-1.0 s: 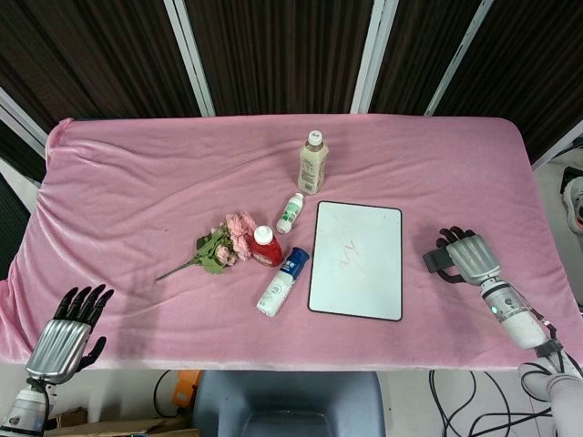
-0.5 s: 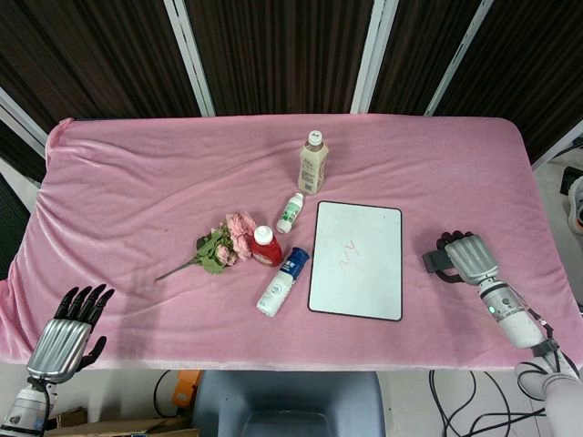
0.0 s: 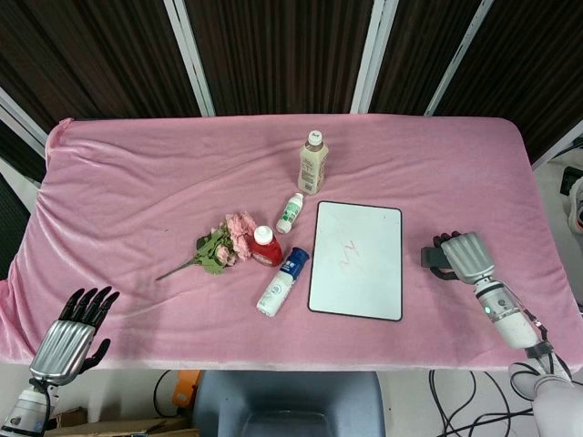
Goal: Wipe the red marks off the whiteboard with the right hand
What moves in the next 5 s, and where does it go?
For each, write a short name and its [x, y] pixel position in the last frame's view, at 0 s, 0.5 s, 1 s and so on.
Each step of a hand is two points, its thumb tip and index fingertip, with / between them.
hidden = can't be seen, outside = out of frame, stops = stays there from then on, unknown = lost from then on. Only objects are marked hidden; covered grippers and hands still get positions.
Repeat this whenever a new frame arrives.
dark grey whiteboard eraser: [440, 258] [400, 244] [355, 252] [344, 260] [349, 248] [357, 234] [345, 258] [366, 286] [435, 262] stops
right robot hand: [431, 268]/[436, 246] [393, 255]/[397, 232] [348, 264]/[349, 242] [338, 271]/[336, 250] [342, 258]/[341, 236] [350, 245]/[350, 223] [339, 270]/[335, 248] [362, 298]/[357, 274] [427, 273]/[429, 249] [431, 275]/[434, 252] [433, 279]/[421, 230]

